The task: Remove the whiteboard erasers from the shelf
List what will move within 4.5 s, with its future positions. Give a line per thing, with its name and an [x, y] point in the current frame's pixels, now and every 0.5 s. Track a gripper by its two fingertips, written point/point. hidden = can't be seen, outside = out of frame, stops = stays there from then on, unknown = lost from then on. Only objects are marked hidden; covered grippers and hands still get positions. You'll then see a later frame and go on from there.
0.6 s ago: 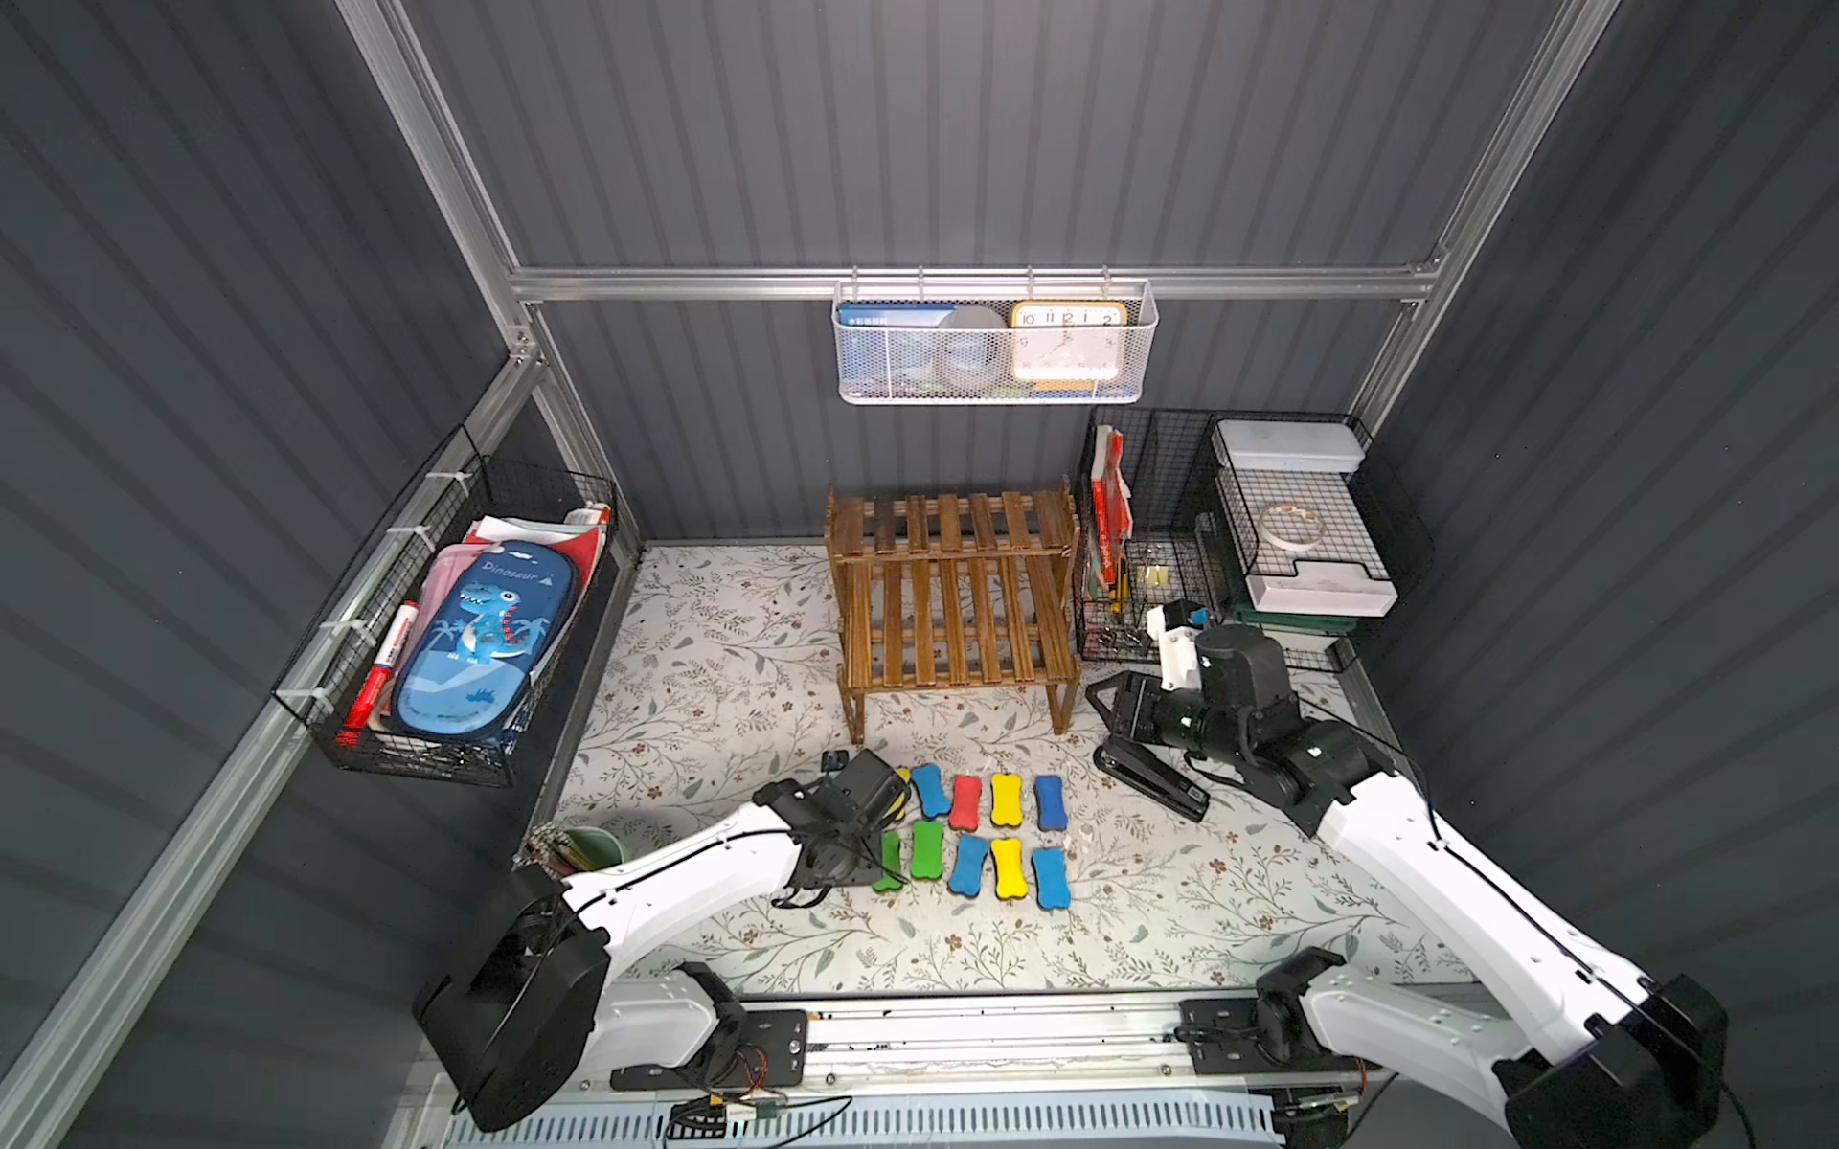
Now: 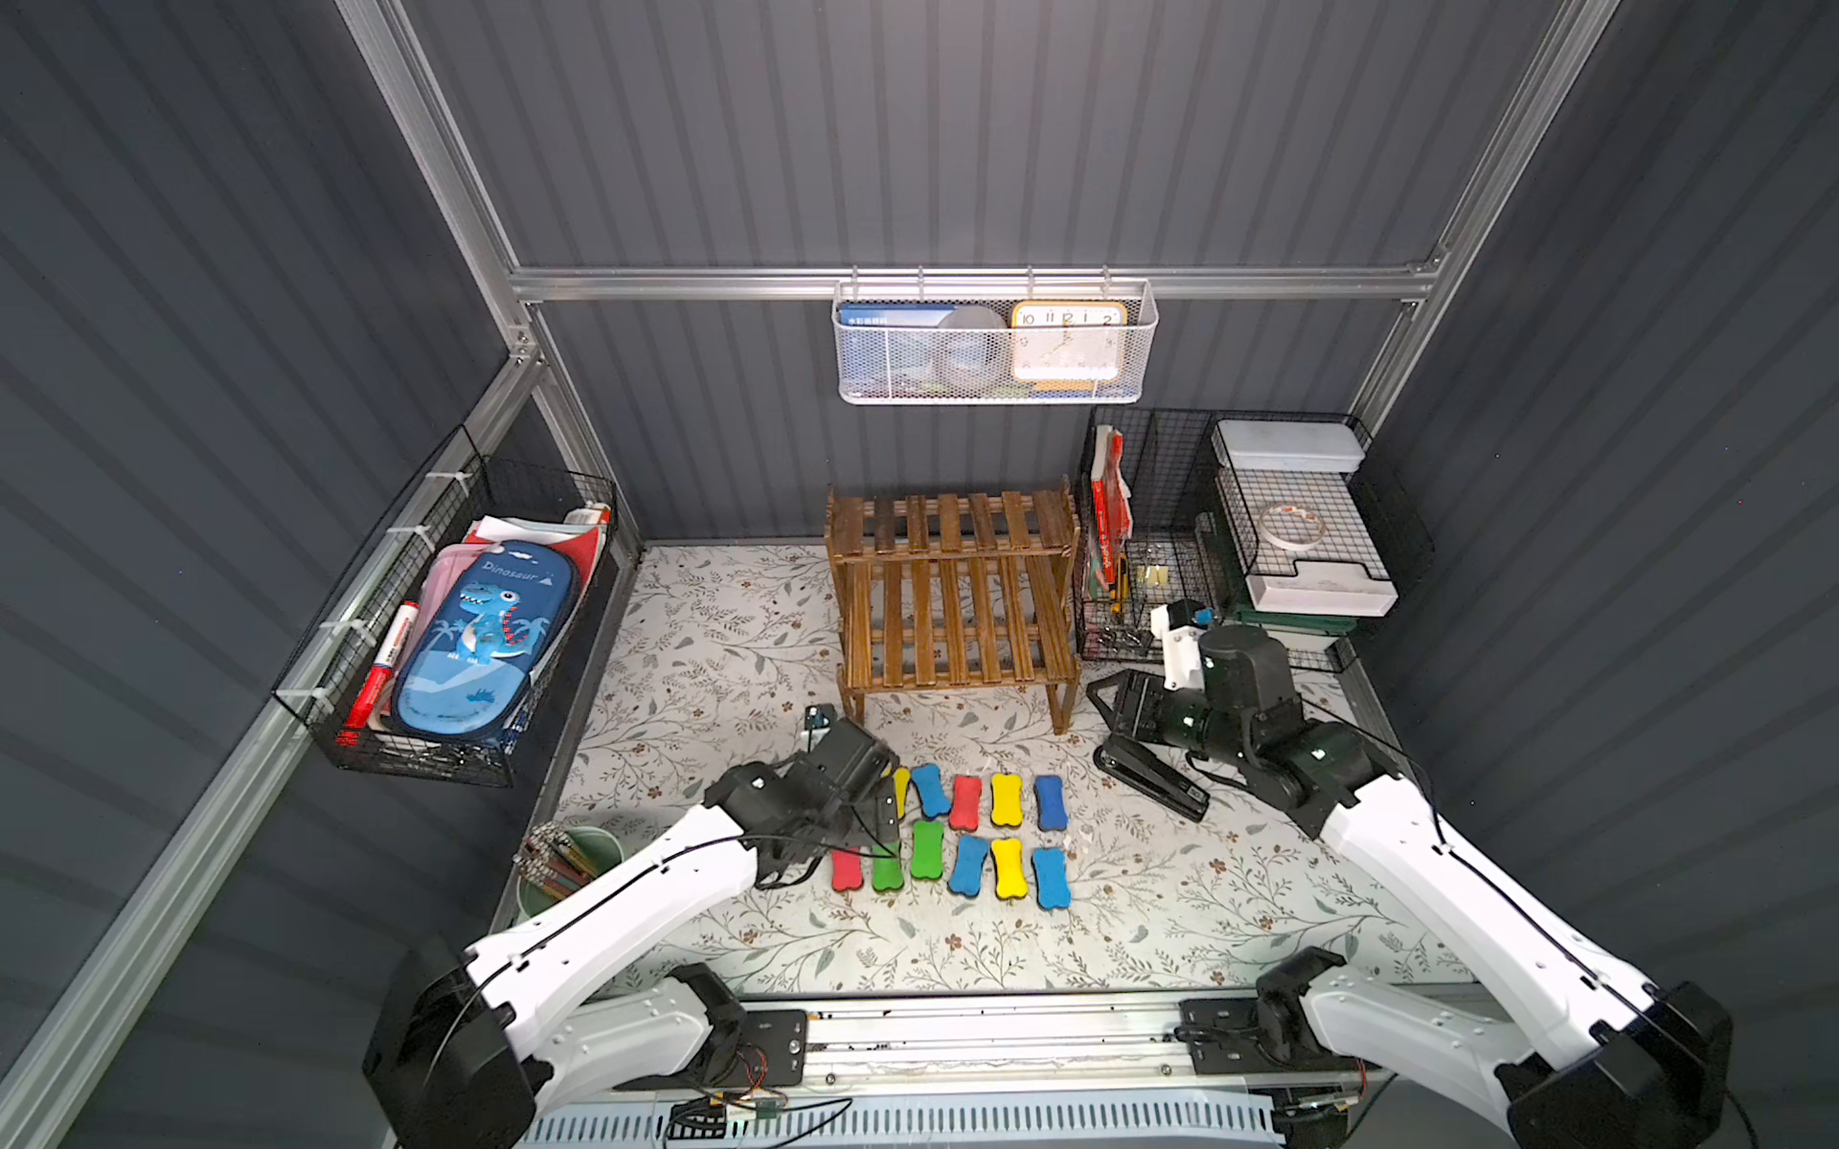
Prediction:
left gripper: [845, 816]/[885, 824] [770, 768]/[844, 772] [706, 729]/[806, 728] [692, 728]/[792, 725] stops
right gripper: [1103, 730]/[1089, 689] [1110, 726]/[1095, 686] [1117, 723]/[1102, 683] [1129, 720]/[1113, 680] [1142, 716]/[1140, 680] [1160, 717]/[1208, 703] [1178, 718]/[1276, 727] [1183, 706]/[1276, 722] stops

